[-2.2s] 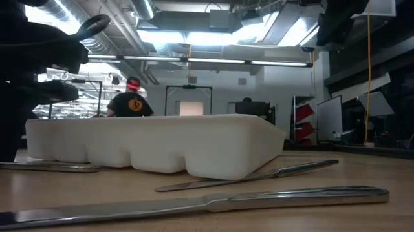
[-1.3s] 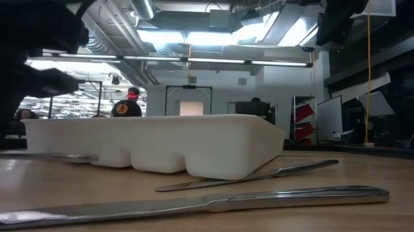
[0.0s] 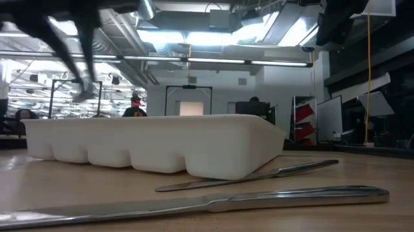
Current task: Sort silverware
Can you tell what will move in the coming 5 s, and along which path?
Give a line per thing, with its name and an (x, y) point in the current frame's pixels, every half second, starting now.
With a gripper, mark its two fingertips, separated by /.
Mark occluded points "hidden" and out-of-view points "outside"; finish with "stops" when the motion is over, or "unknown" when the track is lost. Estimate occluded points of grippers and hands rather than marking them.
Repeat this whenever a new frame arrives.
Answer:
silver table knife: (85, 92) (122, 106) (126, 110) (130, 113) (133, 115) hidden hidden hidden hidden hidden hidden
silver table knife: (255, 177) (255, 177) (255, 177) (255, 177) (255, 177) (255, 177) (255, 177) (255, 177) (255, 177) (255, 177) (277, 177)
robot's left gripper: (90, 80)/(84, 82) (130, 90)/(127, 91) (148, 96)/(145, 97) (140, 102)/(136, 103) (130, 125)/(123, 126) (143, 116)/(137, 118) (144, 84)/(140, 85) (88, 57)/(81, 53) (72, 71)/(64, 66) (80, 73)/(72, 69) (80, 73)/(73, 69)
robot's right gripper: (319, 40)/(318, 45) (318, 41)/(318, 45) (315, 43)/(314, 47) (313, 42)/(313, 46) (300, 32)/(301, 37) (291, 28)/(291, 33) (310, 44)/(308, 50) (312, 107)/(308, 111) (312, 148)/(295, 149) (298, 182)/(281, 178) (330, 193)/(318, 191)

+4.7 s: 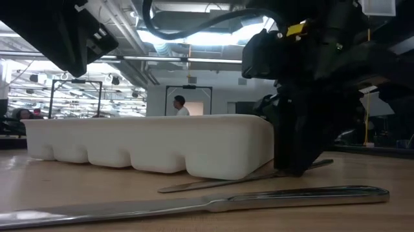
silver table knife: (255, 177) (288, 177) (324, 182) (346, 186) (345, 186) (348, 186) (350, 186) (349, 186) (368, 186) (399, 188) (402, 191)
silver table knife: (193, 205) (193, 205) (193, 205) (195, 204) (196, 204) (197, 204) (198, 204) (198, 204) (202, 204) (210, 204) (210, 204)
robot's right gripper: (301, 184)/(286, 180) (352, 201)/(338, 197) (413, 219)/(390, 213) outside outside/(404, 194) outside/(406, 192) outside/(398, 214) outside outside outside outside

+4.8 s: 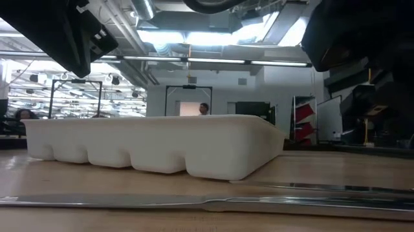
silver table knife: (402, 191) (402, 191) (402, 191) (400, 190) (395, 187) (389, 184) (399, 186) (398, 155) (391, 137) (285, 5) (191, 27)
robot's left gripper: (84, 74)/(78, 70) (84, 74)/(78, 70) (84, 74)/(77, 70) (84, 74)/(77, 70) (83, 75)/(76, 71) (84, 75)/(76, 71) (83, 75)/(76, 71) (84, 73)/(77, 70) (84, 28)/(78, 22) (73, 13)/(67, 7) (71, 29)/(66, 25)
robot's right gripper: outside outside outside outside (408, 207)/(390, 200) (408, 206)/(400, 202) outside outside outside outside/(343, 13) (152, 19)/(155, 31)

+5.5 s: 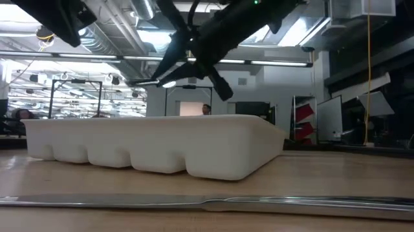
silver table knife: (148, 82) (146, 115) hidden hidden hidden hidden hidden hidden hidden hidden hidden
robot's left gripper: (76, 45)/(72, 42) (81, 45)/(77, 43) (84, 45)/(80, 43) (84, 45)/(80, 43) (84, 45)/(80, 43) (84, 45)/(80, 42) (81, 35)/(78, 31) (76, 24)/(74, 18) (94, 10)/(93, 4) stops
robot's right gripper: (156, 80)/(159, 85) (156, 112)/(159, 116) (156, 119)/(158, 123) (151, 116)/(158, 126) (120, 72)/(124, 83) (88, 7)/(92, 23) outside outside outside (239, 114)/(219, 127) (207, 168)/(210, 163)

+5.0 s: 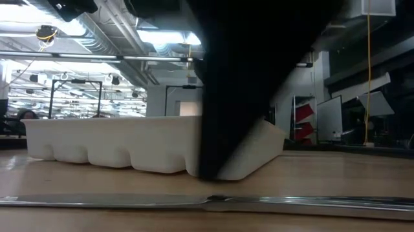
silver table knife: (210, 204) (210, 204) (210, 207) (200, 181) (127, 121) (50, 63) (20, 32) (134, 42) (230, 47) (212, 45) (145, 64)
robot's left gripper: (94, 10)/(91, 5) (93, 9)/(90, 4) (92, 9)/(89, 3) (85, 7)/(81, 1) outside outside outside outside outside outside outside
robot's right gripper: (207, 168)/(210, 163) (243, 231)/(238, 210) outside (211, 198)/(212, 197) (98, 110)/(107, 116) (44, 76)/(53, 84) (24, 16)/(31, 26) (147, 30)/(150, 35) (248, 53)/(250, 56) (213, 44)/(216, 45) (155, 59)/(158, 62)

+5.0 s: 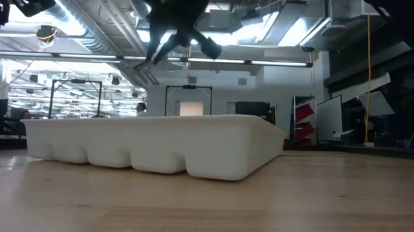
silver table knife: (145, 64) (146, 97) (145, 114) hidden hidden hidden hidden hidden hidden hidden hidden
robot's left gripper: outside outside (46, 0)/outside (46, 1)/outside (46, 1)/outside (46, 1)/outside outside (153, 5)/(152, 0) (158, 25)/(158, 20) stops
robot's right gripper: (155, 59)/(158, 62) (158, 99)/(160, 102) (157, 104)/(160, 107) (144, 120)/(147, 123) (135, 116)/(145, 129) (161, 71)/(175, 81) (310, 11)/(323, 18) outside outside outside outside

